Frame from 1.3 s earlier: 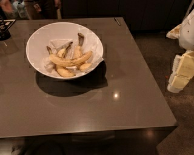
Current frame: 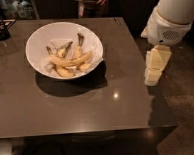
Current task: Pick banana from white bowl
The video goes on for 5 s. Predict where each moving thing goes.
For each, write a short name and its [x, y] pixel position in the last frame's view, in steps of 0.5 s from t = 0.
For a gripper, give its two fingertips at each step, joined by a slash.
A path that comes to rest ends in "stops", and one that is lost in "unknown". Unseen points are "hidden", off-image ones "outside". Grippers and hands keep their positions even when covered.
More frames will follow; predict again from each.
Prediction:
robot gripper: [150, 84]/[142, 36] [141, 83]/[135, 35] [129, 79]/[124, 34] [114, 72]/[111, 31] [104, 68]/[101, 31] [95, 66]/[94, 31] [87, 64]/[86, 31] [81, 65]/[81, 34] [79, 67]/[80, 39] [78, 69]/[80, 42] [78, 70]/[79, 45]

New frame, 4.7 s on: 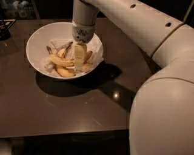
yellow banana: [69, 61] [69, 61] [69, 61] [69, 61] [69, 61] [70, 61] [71, 60] [72, 59] [74, 58] [76, 58] [77, 59]
robot gripper: [78, 70]/[80, 43] [77, 70]/[78, 45] [75, 71]/[75, 48] [73, 70]/[74, 51] [72, 70]/[73, 54] [71, 69]/[72, 56] [72, 67]/[72, 56] [72, 65]/[73, 56] [74, 64]/[75, 56] [76, 64]/[75, 56] [77, 64]/[76, 57]

